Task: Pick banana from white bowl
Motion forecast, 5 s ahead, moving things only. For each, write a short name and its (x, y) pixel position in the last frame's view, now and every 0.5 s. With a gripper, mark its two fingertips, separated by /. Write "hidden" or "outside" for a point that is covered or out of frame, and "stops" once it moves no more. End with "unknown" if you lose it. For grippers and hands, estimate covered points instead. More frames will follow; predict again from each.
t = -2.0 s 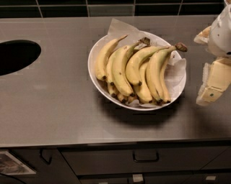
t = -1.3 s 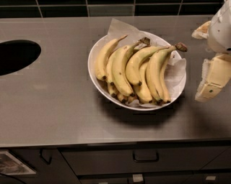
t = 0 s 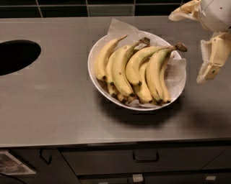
robot gripper: (169, 18)/(199, 83) (158, 15)/(199, 78) (151, 15)/(199, 76) (146, 15)/(200, 74) (142, 16)/(200, 73) (143, 18)/(198, 72) (148, 26)/(190, 69) (148, 27)/(185, 67) (148, 31)/(181, 65) (147, 35)/(179, 66) (147, 40)/(177, 66)

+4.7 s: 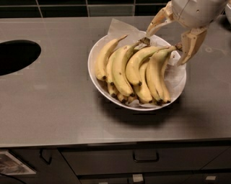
robot gripper: (147, 37)/(178, 65) (147, 41)/(176, 66) (147, 45)/(174, 69) (145, 50)/(171, 72) (143, 52)/(170, 74) (142, 54)/(168, 75) (141, 56)/(167, 76) (141, 59)/(167, 78) (142, 61)/(167, 79) (143, 63)/(167, 80) (143, 65)/(165, 80)

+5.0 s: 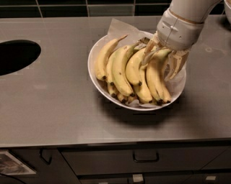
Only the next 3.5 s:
yellow banana with brown stem: (157, 69) (157, 69) (157, 69) (157, 69) (157, 69) (162, 68) (165, 66) (167, 63)
robot gripper: (143, 65)/(165, 80) (142, 66)/(164, 80) (142, 67)/(162, 79) (142, 69)/(161, 79) (143, 69)/(161, 79) (149, 65)/(165, 76) (153, 61)/(168, 73) (156, 57)/(170, 70)

